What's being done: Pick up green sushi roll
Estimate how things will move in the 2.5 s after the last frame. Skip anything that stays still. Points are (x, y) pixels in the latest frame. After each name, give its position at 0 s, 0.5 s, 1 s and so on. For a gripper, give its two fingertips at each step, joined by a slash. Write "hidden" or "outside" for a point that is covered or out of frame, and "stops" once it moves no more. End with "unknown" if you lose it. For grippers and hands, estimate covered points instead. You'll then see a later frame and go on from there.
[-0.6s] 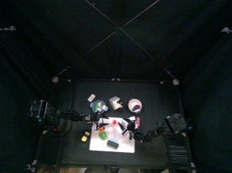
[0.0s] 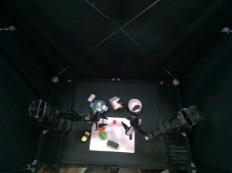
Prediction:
left gripper: (108, 124)/(108, 119) (107, 125)/(107, 120) (106, 125)/(106, 120) (103, 124)/(103, 119) stops
right gripper: (121, 122)/(126, 118) (119, 128)/(124, 124) (117, 135)/(121, 131) (113, 143)/(117, 137) (112, 146)/(115, 140) (112, 146)/(115, 140)

